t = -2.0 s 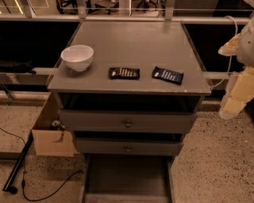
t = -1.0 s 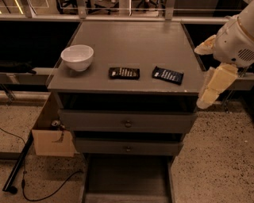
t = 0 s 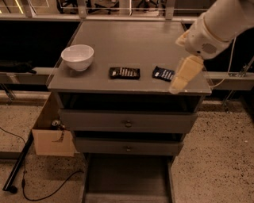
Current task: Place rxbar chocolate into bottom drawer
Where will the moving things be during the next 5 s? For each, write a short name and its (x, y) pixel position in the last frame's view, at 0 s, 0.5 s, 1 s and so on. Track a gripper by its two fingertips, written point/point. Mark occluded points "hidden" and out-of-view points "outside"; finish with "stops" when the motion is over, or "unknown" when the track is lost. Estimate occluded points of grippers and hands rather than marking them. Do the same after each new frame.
robot gripper with yellow fingers: (173, 92)/(177, 42) (165, 82)/(171, 36) (164, 81)/(172, 36) (154, 79)/(165, 37) (144, 78)/(156, 40) (135, 76)/(147, 41) (129, 76)/(140, 43) (129, 83)/(140, 50) (130, 85)/(137, 57) (129, 81)/(134, 62) (131, 77)/(132, 65)

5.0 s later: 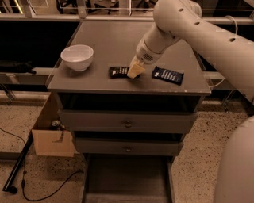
black chocolate RXBAR: (125, 73) (126, 71) (128, 71) (133, 75) (134, 77) stops
robot gripper with yellow fingers: (131, 77)/(132, 65) (132, 73)/(133, 67) (134, 71)/(134, 66) (135, 63)/(134, 60) (136, 61)/(134, 58) (136, 61)/(134, 58) (136, 61)/(134, 58) (133, 76)/(140, 50) (131, 82)/(141, 48) (132, 83)/(141, 50) (133, 85)/(142, 52)

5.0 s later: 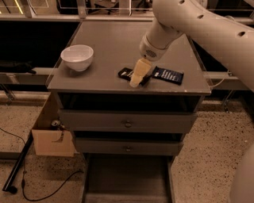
robot gripper with yellow fingers: (133, 85)/(142, 52) (135, 87)/(144, 54) (137, 92)/(145, 60) (137, 91)/(144, 63) (137, 91)/(143, 67) (137, 91)/(142, 69) (137, 90)/(141, 70) (137, 87)/(141, 71) (139, 77)/(140, 68) (139, 72)/(139, 64) (137, 75)/(141, 56)

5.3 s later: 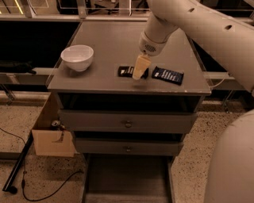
black chocolate RXBAR: (133, 72) (133, 72) (133, 72) (133, 72) (133, 72) (133, 72) (133, 72) (133, 72) (133, 72) (134, 69) (137, 66)
robot gripper with yellow fingers: (136, 78)/(142, 50) (136, 78)/(142, 49) (136, 78)/(143, 48) (135, 79)/(143, 48) (135, 81)/(143, 50) (134, 83)/(142, 52) (133, 83)/(141, 53) (132, 82)/(139, 56) (131, 77)/(135, 61) (133, 73)/(135, 63) (135, 69)/(135, 62)

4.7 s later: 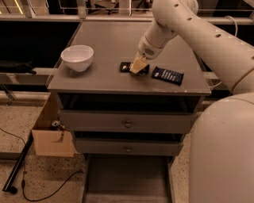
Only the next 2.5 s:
black chocolate RXBAR: (135, 68) (138, 66) stops
robot gripper with yellow fingers: (133, 72)/(135, 63) (135, 67)/(136, 62) (137, 59)/(135, 55) (137, 52)/(134, 49) (137, 52)/(134, 48) (134, 60)/(137, 39)

